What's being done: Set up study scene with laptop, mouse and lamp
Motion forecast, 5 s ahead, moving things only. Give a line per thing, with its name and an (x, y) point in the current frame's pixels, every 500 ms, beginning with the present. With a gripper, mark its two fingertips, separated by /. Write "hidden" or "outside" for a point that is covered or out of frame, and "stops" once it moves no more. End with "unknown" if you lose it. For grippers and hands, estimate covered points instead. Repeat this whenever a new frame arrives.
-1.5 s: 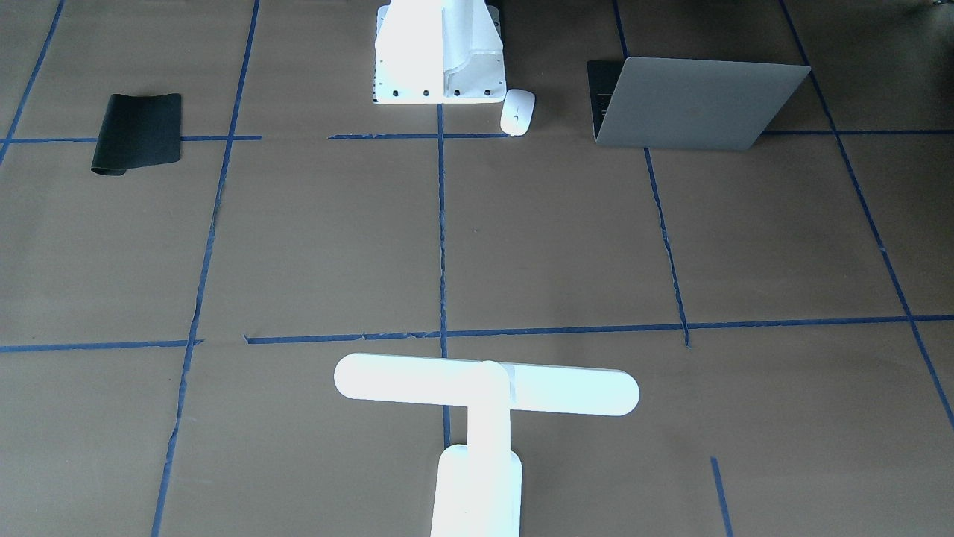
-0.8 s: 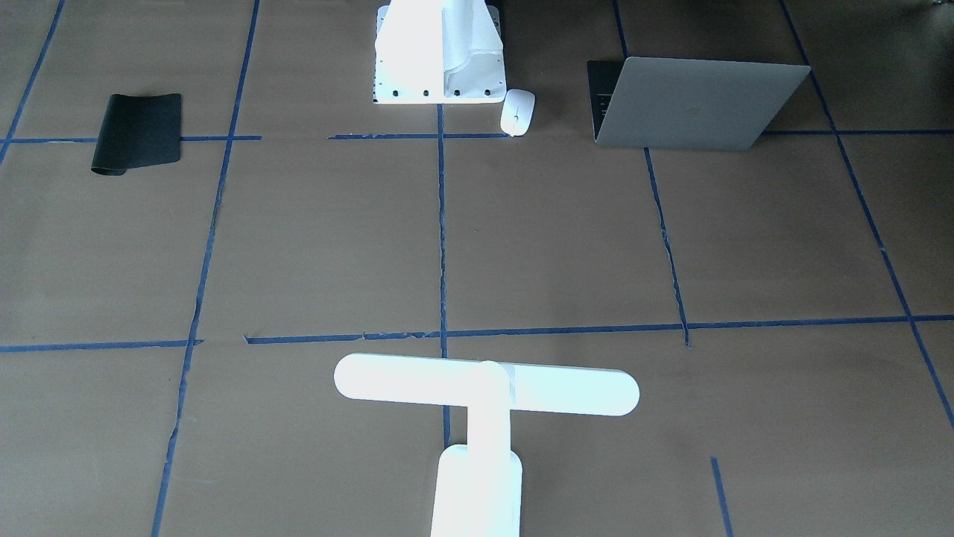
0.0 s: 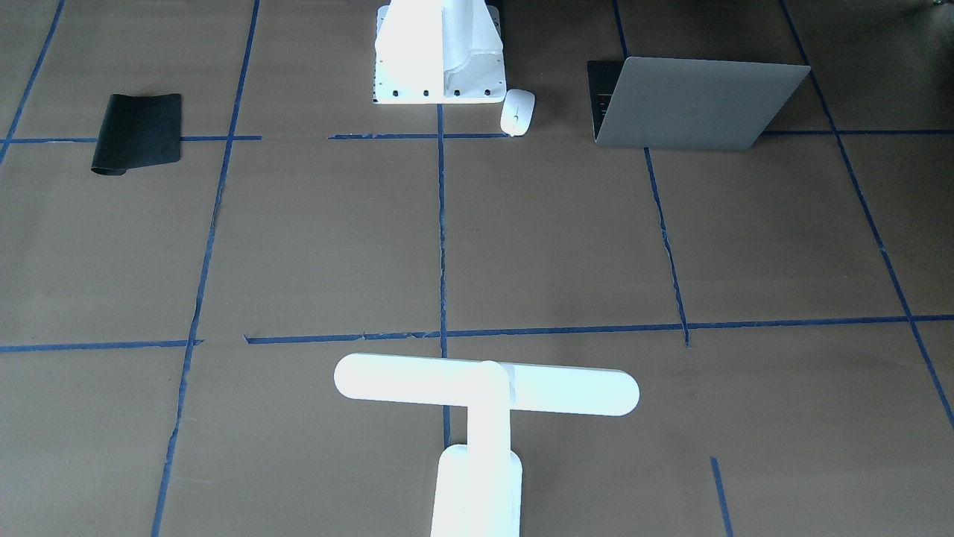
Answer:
robot's left gripper: outside outside outside outside/(934, 108) (909, 65)/(872, 90) (835, 40)/(806, 72) (796, 40)/(780, 80) (764, 50)/(757, 92) (741, 54)/(739, 96) (729, 50)/(727, 93) (714, 48)/(715, 90)

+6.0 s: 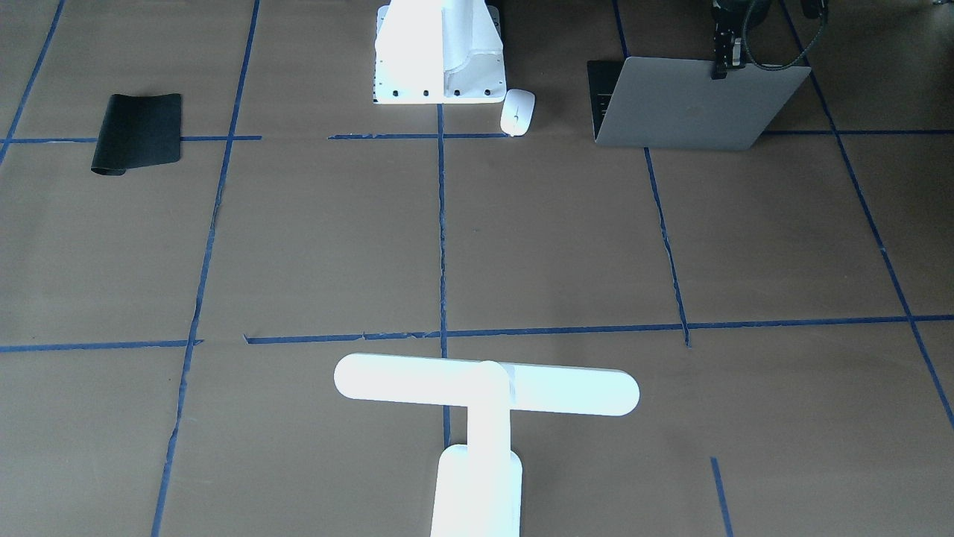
grey laptop: (690, 103) (706, 96) (711, 153) (701, 209) (662, 259) (608, 272) (545, 265) (482, 257) (471, 255) stops
robot's left gripper: (718, 73)/(718, 79) (735, 68)/(735, 71) (752, 109)/(753, 112) (735, 200)/(735, 203) (682, 255)/(682, 258) (598, 261)/(598, 264) (527, 246)/(527, 249) (487, 244)/(487, 247) (475, 245)/(475, 248) (474, 250)/(474, 253) (477, 267)/(477, 270)

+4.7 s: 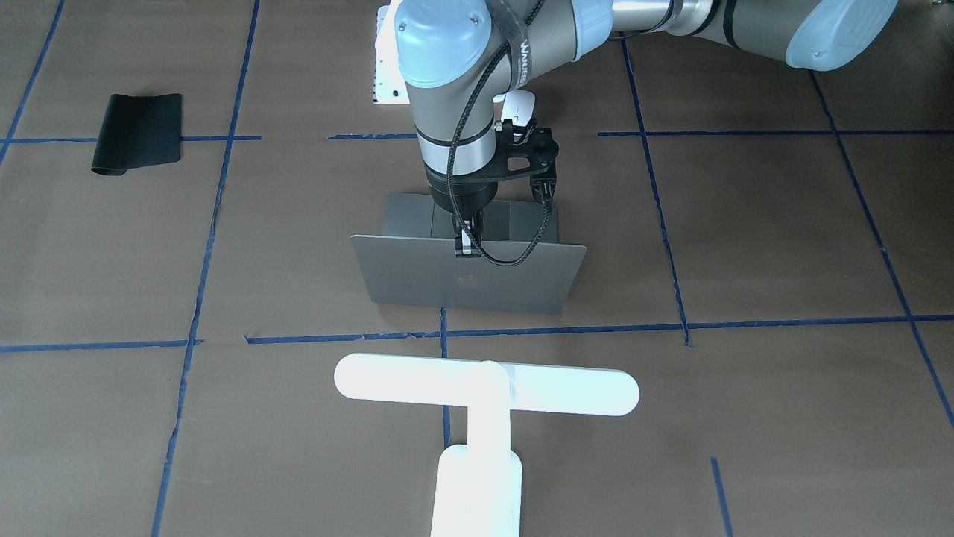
robot's left gripper: (474, 255)/(474, 258) (480, 272)/(481, 275) (482, 268)/(483, 282) (475, 235)/(475, 289) (506, 190)/(496, 241) (592, 122)/(566, 161) (638, 100)/(598, 128) (633, 98)/(589, 122) (619, 91)/(571, 111) (614, 90)/(566, 109) (611, 89)/(563, 108)
robot's right gripper: outside outside outside outside outside outside outside (90, 159)/(38, 160) (138, 139)/(90, 138) (130, 127)/(81, 125) (124, 129)/(75, 126)

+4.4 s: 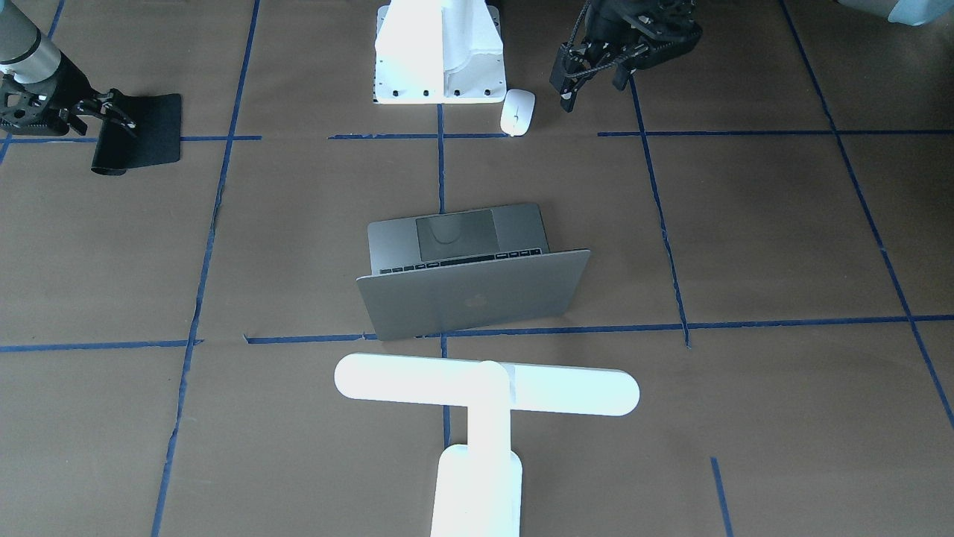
black mouse pad: (139, 133) (139, 133) (139, 133) (143, 135) (149, 137) (195, 169) (241, 202) (279, 237) (295, 269) (299, 280) (302, 290)
robot's right gripper: (133, 129)/(84, 127) (125, 128)/(76, 125) (123, 129)/(77, 126) (111, 132)/(103, 132) (116, 133)/(116, 133) (161, 159)/(160, 159) (214, 186)/(213, 187) (249, 223)/(248, 223) (262, 264)/(262, 265) (272, 281)/(270, 281) (278, 271)/(250, 279)

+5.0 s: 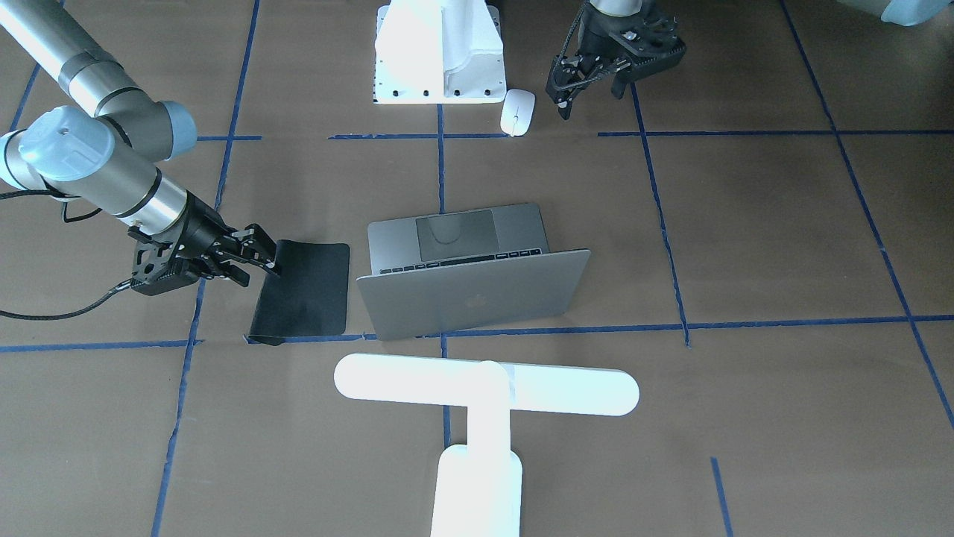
white computer mouse: (517, 112) (517, 112) (517, 112) (517, 112) (517, 112) (517, 112) (518, 113) (518, 114) (513, 120) (504, 129) (448, 155)
robot's left gripper: (613, 98)/(565, 116) (597, 94)/(548, 101) (572, 83)/(525, 83) (542, 98)/(498, 96) (532, 110)/(489, 108) (534, 113)/(490, 111) (536, 115)/(493, 113) (532, 118)/(501, 118) (535, 118)/(506, 118) (530, 127)/(498, 127) (467, 159)/(433, 161)
robot's right gripper: (276, 271)/(247, 279) (221, 275)/(174, 280) (169, 290)/(114, 296) (90, 299)/(23, 310) (69, 290)/outside stops

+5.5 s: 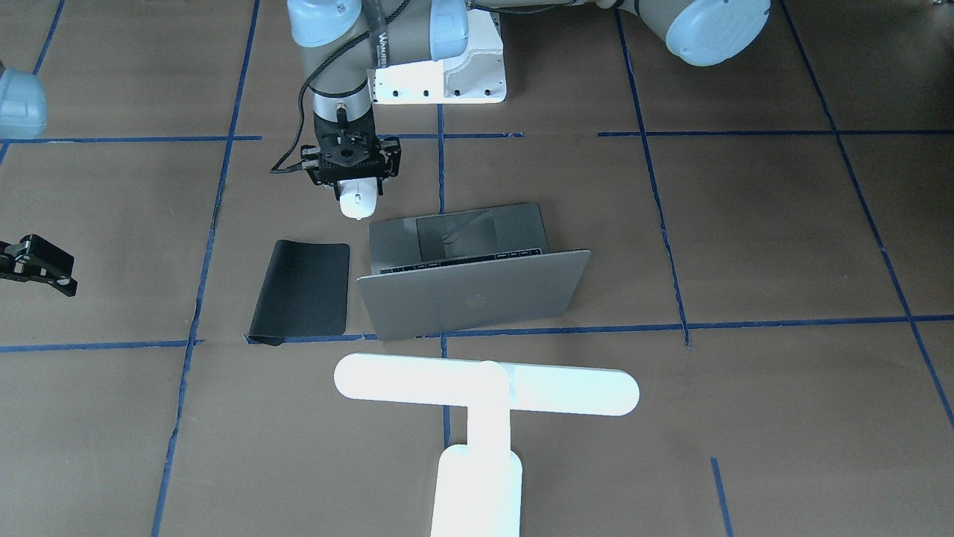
white computer mouse: (358, 194) (330, 224) (310, 249) (305, 264) (302, 276) (306, 279) stops
robot's left gripper: (378, 193)/(342, 197) (338, 223)/(300, 227) (331, 251)/(294, 253) (323, 269)/(285, 271) (321, 275)/(280, 278) (329, 277)/(271, 280) (362, 257)/(303, 260) (470, 203)/(415, 202) (588, 165)/(531, 159) (737, 170)/(677, 162) (916, 173)/(855, 165)
robot's right gripper: (71, 288)/(1, 299) (73, 286)/(3, 298) (74, 285)/(5, 297) (75, 283)/(5, 295) (76, 278)/(5, 289) (76, 277)/(5, 289) (72, 279)/(1, 290) (58, 278)/outside outside outside outside

